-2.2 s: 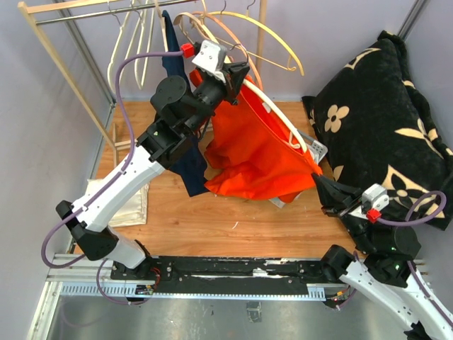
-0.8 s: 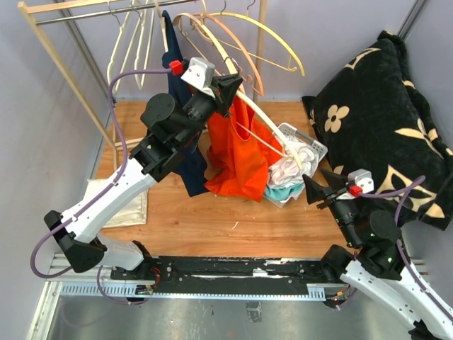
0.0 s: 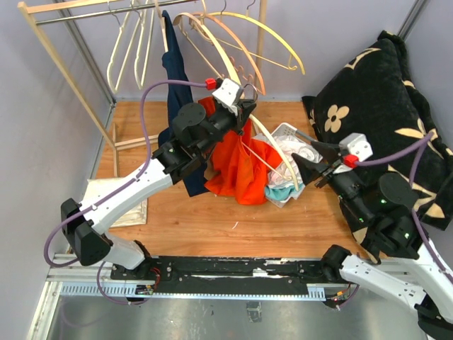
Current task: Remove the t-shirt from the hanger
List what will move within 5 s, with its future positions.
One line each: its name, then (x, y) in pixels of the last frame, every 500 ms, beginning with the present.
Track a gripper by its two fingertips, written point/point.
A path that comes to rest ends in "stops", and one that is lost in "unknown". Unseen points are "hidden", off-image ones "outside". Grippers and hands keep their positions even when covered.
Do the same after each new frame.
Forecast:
orange t-shirt: (237, 157) (237, 155) (237, 155) (237, 155) (238, 155) (239, 154) (240, 150) (241, 147) stops
cream curved hanger: (256, 137) (256, 135) (256, 134) (256, 133) (257, 131) (258, 130) (260, 127) (263, 124) (268, 124) (273, 124) (278, 125)
robot's left gripper: (254, 101)/(255, 102) (255, 98)/(256, 99) (255, 98)/(256, 99) (256, 97)/(257, 97) (257, 96)/(258, 97) (251, 93)/(262, 101) (235, 102)/(248, 111) (242, 112)/(255, 121) (247, 115)/(259, 125) (255, 114)/(257, 116) (242, 103)/(243, 103)
robot's right gripper: (293, 152)/(309, 141) (277, 160)/(291, 148) (275, 164)/(284, 157) (280, 162)/(284, 158) (282, 158)/(285, 156) (283, 160)/(285, 158) (287, 157)/(290, 156) (291, 157)/(293, 155) (291, 157)/(294, 155) (292, 157)/(294, 155) (298, 161)/(301, 159)

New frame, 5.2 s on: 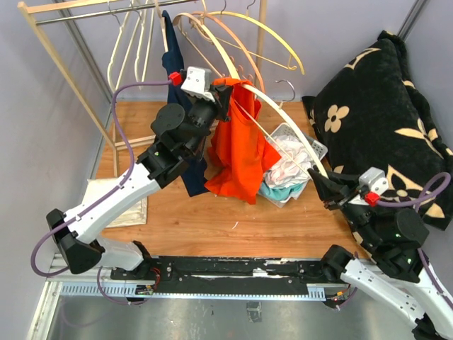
orange t-shirt: (239, 145) (239, 141) (239, 140) (248, 122) (260, 114) (273, 125) (274, 124) (277, 132) (277, 157) (276, 164) (276, 165)
cream curved hanger: (281, 125) (304, 122) (334, 116) (371, 108) (389, 103) (388, 103) (387, 103) (386, 105) (382, 106) (372, 109) (357, 110)
robot's left gripper: (231, 84)/(231, 84) (229, 74)/(230, 75) (235, 69)/(236, 69) (260, 49)/(261, 49) (272, 14)/(273, 14) (284, 10)/(284, 11) (301, 17)/(301, 17) (315, 41)/(316, 41) (313, 115)/(313, 116) (284, 140)/(285, 141) (280, 162)/(280, 162)
robot's right gripper: (310, 167)/(312, 164) (333, 174)/(336, 172) (360, 176)/(363, 174) (382, 162)/(385, 162) (386, 158)/(390, 159) (386, 158)/(389, 158) (384, 158)/(387, 158) (384, 159)/(388, 159) (382, 159)/(386, 159) (370, 157)/(374, 157) (356, 156)/(360, 156)

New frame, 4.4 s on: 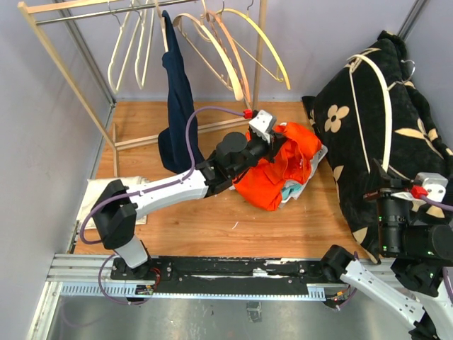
cream curved hanger: (374, 109) (359, 110) (351, 110) (346, 104) (332, 96) (298, 83) (265, 72) (229, 64) (204, 54) (194, 47) (191, 46)
robot's left gripper: (287, 135)/(287, 136) (280, 160)/(281, 160) (278, 163)/(278, 164) (270, 152)/(282, 159) (254, 146)/(268, 155) (228, 160)/(242, 168) (217, 169)/(231, 175) (209, 174)/(222, 181) (197, 182)/(210, 188) (190, 185)/(203, 190) (188, 185)/(200, 190)
robot's right gripper: (374, 157)/(378, 158) (356, 156)/(360, 156) (356, 156)/(359, 156) (352, 154)/(356, 154) (348, 145)/(351, 144) (316, 134)/(320, 133) (290, 124)/(293, 122) (251, 112)/(254, 110) (224, 86)/(227, 84) (208, 84)/(211, 83) (204, 77)/(207, 76)

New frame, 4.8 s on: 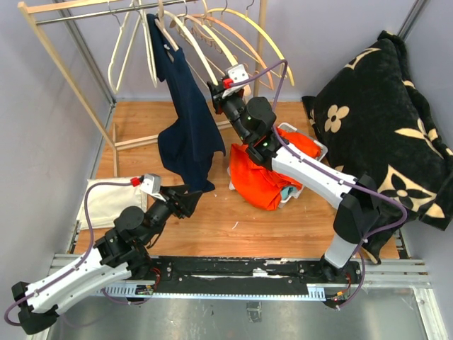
cream curved hanger: (191, 46) (190, 47) (189, 48) (190, 54) (186, 54) (184, 54) (185, 53) (187, 52) (189, 52) stops
robot's left gripper: (188, 185)/(201, 190) (185, 186)/(198, 190) (184, 186)/(198, 190) (182, 182)/(196, 185) (183, 180)/(198, 183) (177, 179)/(200, 183) (175, 178)/(198, 182) (173, 178)/(196, 182) stops
robot's right gripper: (208, 81)/(210, 80) (201, 79)/(204, 78) (201, 82)/(210, 78) (216, 71)/(230, 64) (202, 69)/(215, 60) (176, 85)/(190, 73) (173, 81)/(186, 72) (179, 79)/(190, 73) (181, 71)/(189, 67) (181, 71)/(186, 69) (185, 69)/(187, 68)

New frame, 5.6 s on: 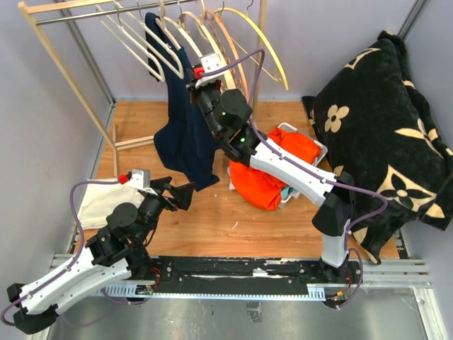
navy t-shirt: (185, 113) (185, 114) (185, 114) (185, 112) (185, 109) (183, 107) stops
robot's right gripper: (188, 67)/(190, 66) (190, 59)/(192, 58) (188, 60)/(191, 59) (188, 58)/(199, 54) (183, 59)/(195, 53) (183, 70)/(196, 63) (184, 77)/(199, 69) (188, 72)/(204, 64) (196, 66)/(212, 58) (193, 71)/(208, 64) (191, 75)/(204, 68)

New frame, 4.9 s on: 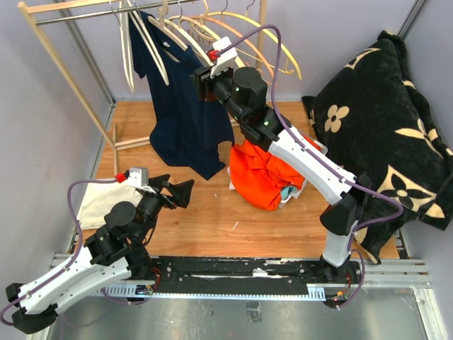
robot's right gripper: (191, 75)/(204, 68) (187, 72)/(200, 66) (189, 70)/(195, 67) (192, 67)/(194, 66) (194, 66)/(196, 65) (193, 61)/(195, 60) (197, 60)/(199, 60) (197, 58)/(199, 58) (192, 55)/(193, 55) (193, 54)/(200, 51) (197, 47)/(215, 39)

